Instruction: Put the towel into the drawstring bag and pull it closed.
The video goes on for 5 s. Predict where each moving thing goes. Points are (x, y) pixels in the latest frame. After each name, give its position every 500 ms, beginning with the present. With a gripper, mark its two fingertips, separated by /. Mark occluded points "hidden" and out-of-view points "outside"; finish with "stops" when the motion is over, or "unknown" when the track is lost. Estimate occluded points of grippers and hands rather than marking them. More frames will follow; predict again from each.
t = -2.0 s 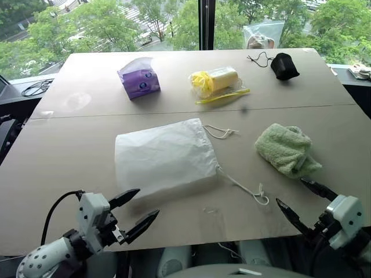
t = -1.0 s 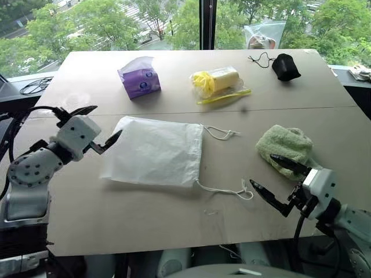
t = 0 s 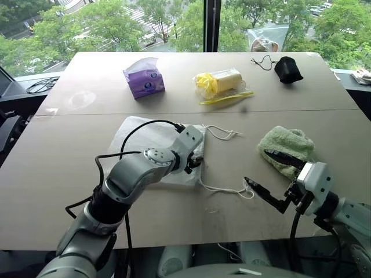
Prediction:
white drawstring bag: (157, 152) (141, 133) (133, 129) (133, 128) (131, 127) (127, 125) (134, 122) (153, 118) (164, 117) (170, 121) (169, 122)
green towel: (286, 151) (288, 151) (288, 151) (288, 151) (288, 151) (288, 151) (288, 151) (286, 152) (267, 157) (234, 157) (213, 152)
purple tissue pack: (144, 79) (142, 76) (140, 77) (142, 77) (142, 77) (141, 77) (140, 76) (140, 76) (136, 78) stops
left gripper: (192, 152)/(203, 159) (166, 138)/(171, 144) (158, 136)/(164, 144) (161, 141)/(170, 147) (156, 141)/(165, 146) (150, 137)/(156, 141) (158, 130)/(160, 132) (179, 121)/(181, 123) (190, 121)/(191, 122) (197, 127)/(198, 129) (200, 133)/(201, 134)
right gripper: (244, 177)/(264, 151) (240, 173)/(260, 148) (236, 174)/(256, 147) (234, 173)/(253, 147) (234, 170)/(253, 143) (237, 165)/(256, 140) (262, 158)/(274, 139) (294, 156)/(294, 144) (271, 156)/(275, 153) (236, 154)/(240, 153) (209, 149)/(212, 148)

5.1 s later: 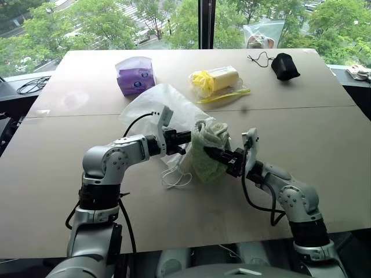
white drawstring bag: (169, 123) (160, 120) (158, 118) (161, 120) (168, 124) (174, 127) (172, 119) (173, 102) (170, 98) (164, 101) (164, 108)
green towel: (209, 151) (230, 152) (244, 166) (242, 167) (235, 167) (206, 160) (195, 158) (196, 154) (194, 151) (190, 147) (196, 144)
purple tissue pack: (135, 76) (137, 76) (139, 75) (138, 76) (139, 78) (134, 77) (134, 77) (131, 78) (130, 79) stops
left gripper: (201, 134)/(202, 136) (187, 130)/(188, 132) (184, 129)/(185, 131) (187, 131)/(188, 132) (192, 136)/(193, 138) (196, 148)/(196, 150) (192, 137)/(193, 139) (196, 127)/(197, 129) (192, 139)/(193, 140) (191, 148)/(192, 150) (201, 153)/(201, 155)
right gripper: (203, 148)/(207, 147) (235, 149)/(239, 147) (245, 165)/(250, 161) (233, 164)/(239, 159) (226, 161)/(231, 158) (203, 151)/(206, 150) (193, 153)/(196, 151) (195, 147)/(199, 145) (194, 144)/(197, 141) (193, 141)/(196, 137) (199, 136)/(202, 132)

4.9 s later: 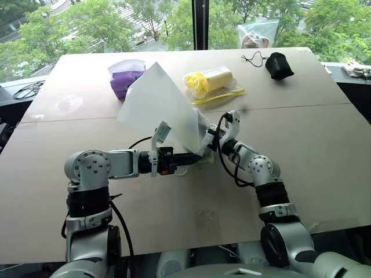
white drawstring bag: (163, 110) (165, 101) (184, 103) (186, 102) (187, 101) (178, 101) (168, 101) (162, 101) (162, 102) (163, 104) (169, 105)
green towel: (195, 143) (199, 148) (202, 147) (203, 145) (202, 143) (194, 140) (186, 137) (180, 134) (180, 134) (176, 133) (179, 132)
purple tissue pack: (128, 79) (126, 79) (128, 79) (128, 78) (129, 78) (128, 77) (127, 76) (125, 75) (126, 74) (128, 74) (138, 78)
left gripper: (201, 156)/(202, 158) (198, 141)/(199, 143) (193, 130)/(194, 131) (194, 124)/(195, 125) (195, 121)/(196, 122) (188, 121)/(189, 123) (182, 122)/(183, 123) (179, 121)/(180, 123) (177, 119)/(178, 120) (157, 155)/(168, 164) (169, 155)/(180, 160)
right gripper: (199, 135)/(202, 131) (199, 142)/(203, 136) (195, 137)/(209, 134) (199, 142)/(214, 136) (199, 148)/(215, 140) (203, 148)/(216, 139) (206, 147)/(217, 138) (211, 136)/(221, 126) (208, 125)/(214, 120) (217, 130)/(220, 128) (216, 130)/(219, 128)

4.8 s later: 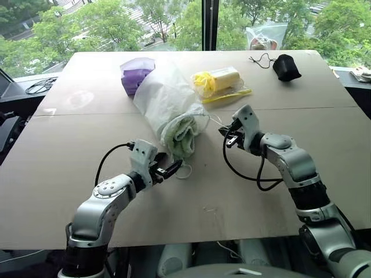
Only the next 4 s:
white drawstring bag: (169, 105) (170, 105) (163, 89) (171, 74) (191, 51) (198, 69) (196, 112) (195, 130) (195, 131)
green towel: (180, 131) (179, 133) (142, 89) (158, 65) (188, 53) (197, 71) (196, 116) (197, 135) (197, 136)
left gripper: (166, 154)/(183, 161) (173, 156)/(176, 158) (67, 83)/(70, 83) (94, 51)/(97, 52) (101, 0)/(106, 0) (104, 37)/(107, 38) (153, 98)/(156, 100) (144, 146)/(156, 156) (132, 162)/(151, 176)
right gripper: (219, 130)/(221, 128) (213, 130)/(216, 129) (236, 87)/(238, 85) (260, 40)/(262, 37) (310, 0)/(313, 0) (344, 46)/(347, 43) (280, 105)/(283, 102) (274, 152)/(286, 137) (296, 177)/(311, 152)

